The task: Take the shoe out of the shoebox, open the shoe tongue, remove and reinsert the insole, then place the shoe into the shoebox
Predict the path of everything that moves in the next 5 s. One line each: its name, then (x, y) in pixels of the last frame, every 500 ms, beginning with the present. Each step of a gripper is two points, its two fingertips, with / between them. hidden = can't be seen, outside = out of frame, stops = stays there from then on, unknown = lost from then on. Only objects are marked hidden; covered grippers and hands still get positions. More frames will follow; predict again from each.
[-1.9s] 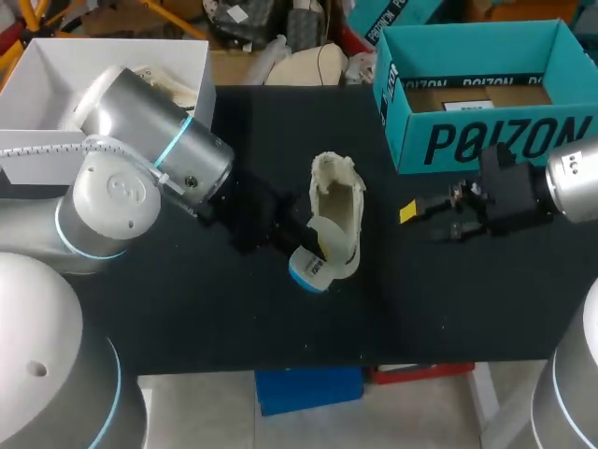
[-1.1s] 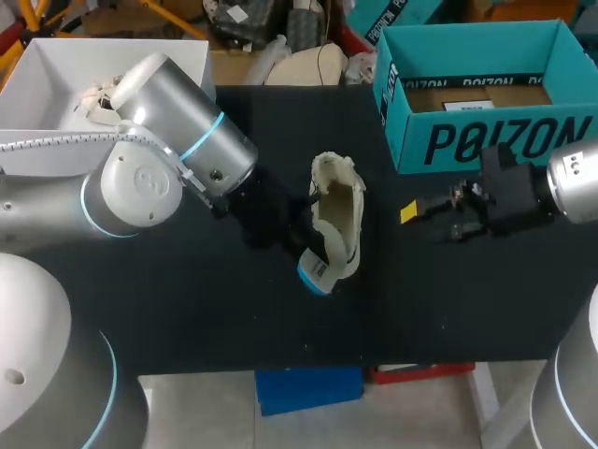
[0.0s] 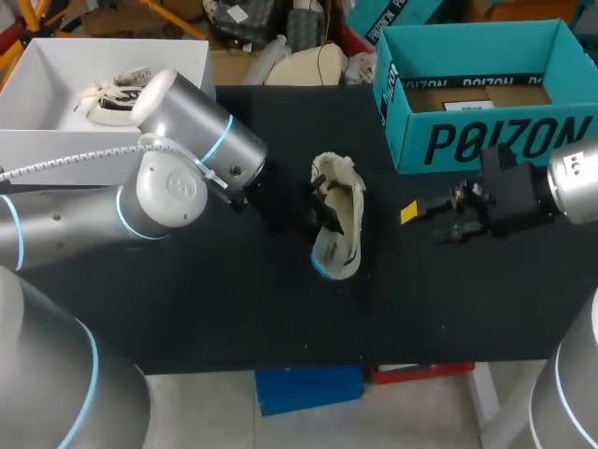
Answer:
white insole with blue underside: (335, 235) (336, 234) (337, 231) (338, 226) stops
robot's left gripper: (342, 235)/(335, 242) (346, 235)/(329, 249) (328, 254)/(325, 256) (327, 237)/(325, 239) (333, 231)/(331, 233) (331, 244)/(329, 246) (359, 213)/(329, 231) (349, 232)/(327, 237) (333, 244)/(333, 244) (352, 241)/(352, 241) (339, 169)/(339, 169)

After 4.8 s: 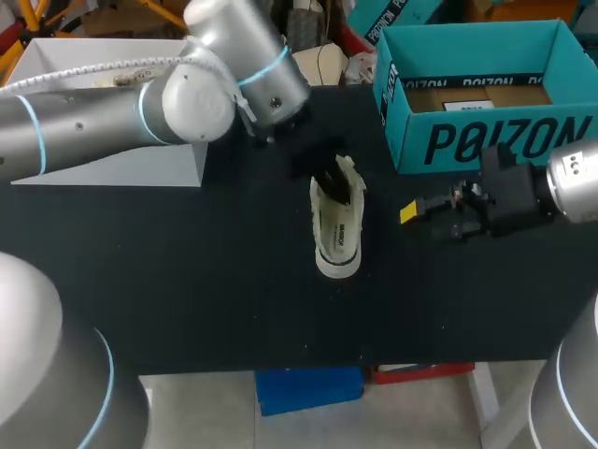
robot's left gripper: (349, 206)/(349, 206) (316, 132)/(316, 132) (322, 142)/(322, 142) (345, 161)/(345, 161) (330, 195)/(330, 195) (339, 193)/(339, 193) (346, 205)/(346, 205) (355, 202)/(355, 202) (354, 209)/(354, 209) (356, 176)/(356, 176) (329, 170)/(315, 181)

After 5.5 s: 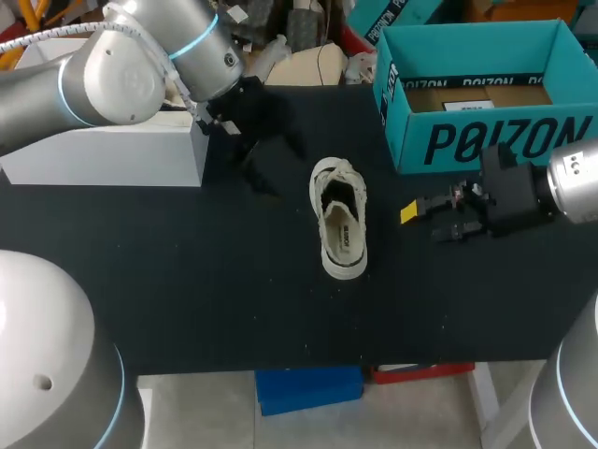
black and white canvas sneaker: (340, 217) (340, 217) (340, 217) (340, 217) (340, 217) (340, 217) (340, 217) (344, 216) (350, 214) (357, 212) (377, 171)
white insole with blue underside: (342, 225) (342, 225) (342, 225) (342, 225) (342, 225) (342, 225) (342, 225) (346, 224) (353, 223) (361, 221) (389, 179)
robot's left gripper: (305, 161)/(281, 197) (288, 158)/(278, 196) (260, 166)/(250, 207) stops
robot's right gripper: (402, 219)/(428, 237) (402, 219)/(428, 237) (402, 219)/(428, 237) (379, 202)/(418, 216) (362, 193)/(409, 200) (352, 182)/(397, 177) (345, 197)/(383, 191) (351, 208)/(374, 204) (352, 217)/(367, 215) (370, 201)/(371, 201) (402, 143)/(403, 143)

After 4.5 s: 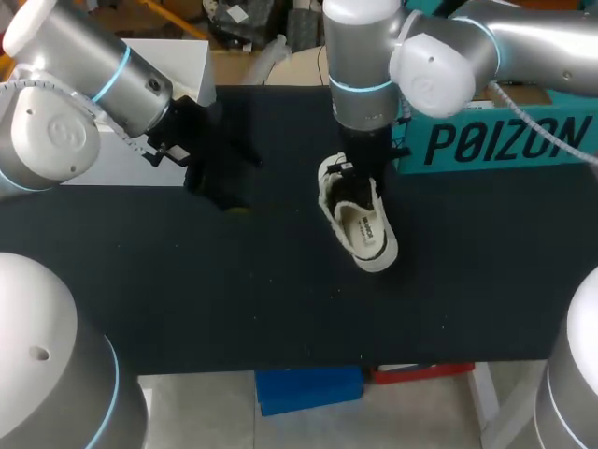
black and white canvas sneaker: (357, 212) (377, 171) (389, 147) (442, 116) (485, 69) (498, 66) (499, 79) (491, 97) (485, 111) (483, 116) (481, 120)
white insole with blue underside: (361, 221) (389, 179) (406, 153) (460, 116) (503, 68) (513, 67) (516, 74) hidden hidden hidden hidden
robot's right gripper: (370, 201)/(371, 201) (402, 143)/(403, 143) (401, 128)/(401, 128) (451, 98)/(451, 98) (493, 44)/(493, 43) (510, 40)/(510, 39) (505, 65)/(505, 65) (494, 91)/(494, 91) (485, 109)/(485, 109) (482, 119)/(481, 114) (494, 102)/(496, 78)

